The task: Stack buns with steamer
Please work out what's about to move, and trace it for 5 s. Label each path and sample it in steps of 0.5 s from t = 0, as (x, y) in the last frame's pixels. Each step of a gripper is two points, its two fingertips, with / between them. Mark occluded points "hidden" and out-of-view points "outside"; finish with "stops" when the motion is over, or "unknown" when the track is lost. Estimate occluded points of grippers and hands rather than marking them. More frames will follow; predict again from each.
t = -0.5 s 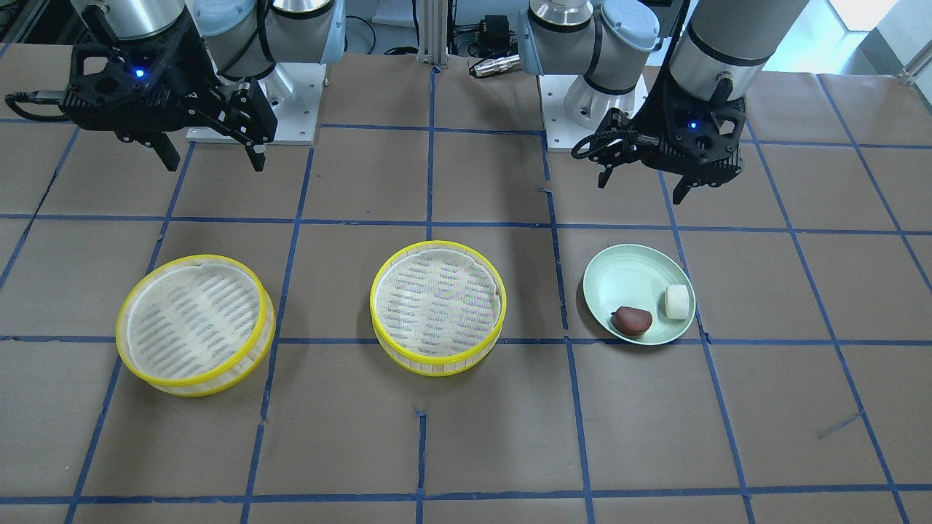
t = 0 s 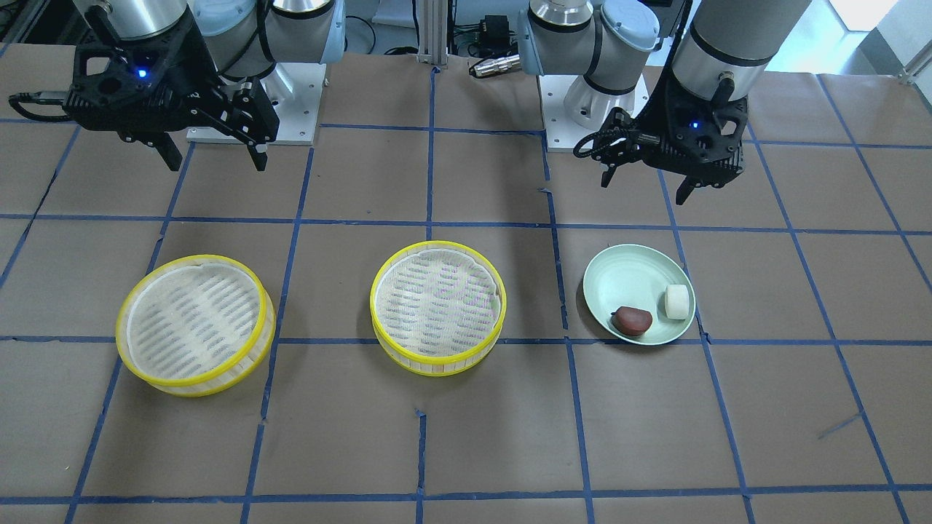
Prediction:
white bun: (676, 301) (676, 301) (676, 301) (676, 301) (676, 302) (677, 302) (629, 299) (539, 293) (489, 293) (477, 294) (479, 294)
robot's left gripper: (673, 200)/(606, 185) (703, 212)/(638, 197) (718, 262)/(663, 249) (707, 300)/(656, 289) (686, 292)/(652, 288) (685, 290)/(680, 290) (637, 288)/(634, 287) (523, 279)/(520, 279) (508, 278)/(480, 280) (557, 290)/(502, 290) (653, 303)/(601, 297)
robot's right gripper: (260, 166)/(182, 166) (262, 165)/(184, 165) (263, 165)/(185, 165) (263, 165)/(185, 165) (263, 165)/(185, 165) (263, 165)/(185, 165) (232, 170)/(154, 166) (153, 229)/(83, 224) (145, 279)/(85, 279) (148, 309)/(96, 311) (148, 316)/(115, 318)

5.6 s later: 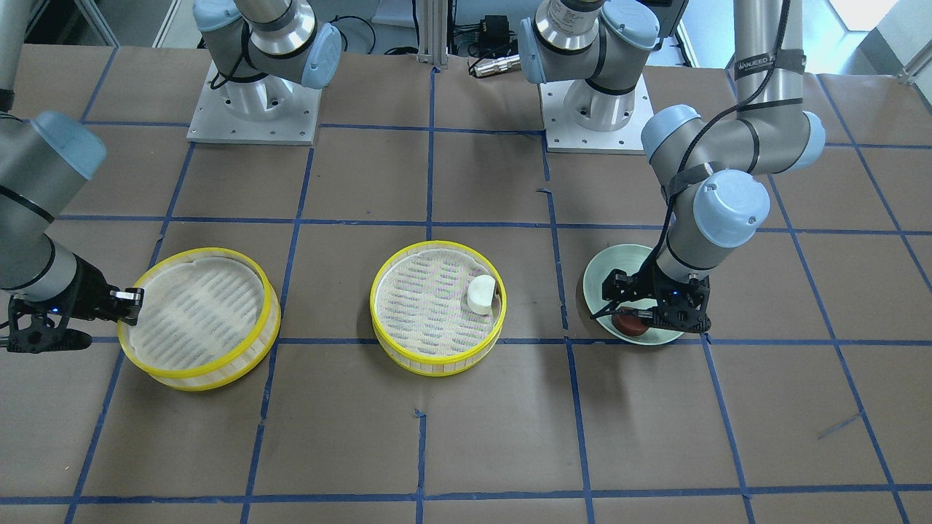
brown bun: (631, 320) (635, 320) (638, 318) (623, 297) (603, 279) (561, 275) (520, 272) (490, 272) (465, 273) (440, 274) (413, 272)
yellow steamer tray: (200, 317) (305, 304) (402, 291) (425, 289) (443, 287) stops
robot's left gripper: (659, 314)/(613, 308) (650, 323)/(617, 319) (645, 317)/(638, 316) (638, 291)/(631, 290) (609, 275)/(603, 274) (565, 273)/(559, 273) (525, 268)/(519, 268) (493, 275)/(487, 274) (498, 276)/(454, 276) (496, 270)/(441, 270) (528, 280)/(469, 274)
robot's right gripper: (140, 320)/(135, 320) (236, 311)/(231, 311) (334, 292)/(329, 293) (364, 290)/(358, 291) (374, 293)/(369, 294) (374, 294)/(369, 295) (388, 291)/(370, 295) (360, 283)/(302, 288) (268, 200)/(196, 196) (256, 146)/(182, 140) (259, 142)/(184, 136)

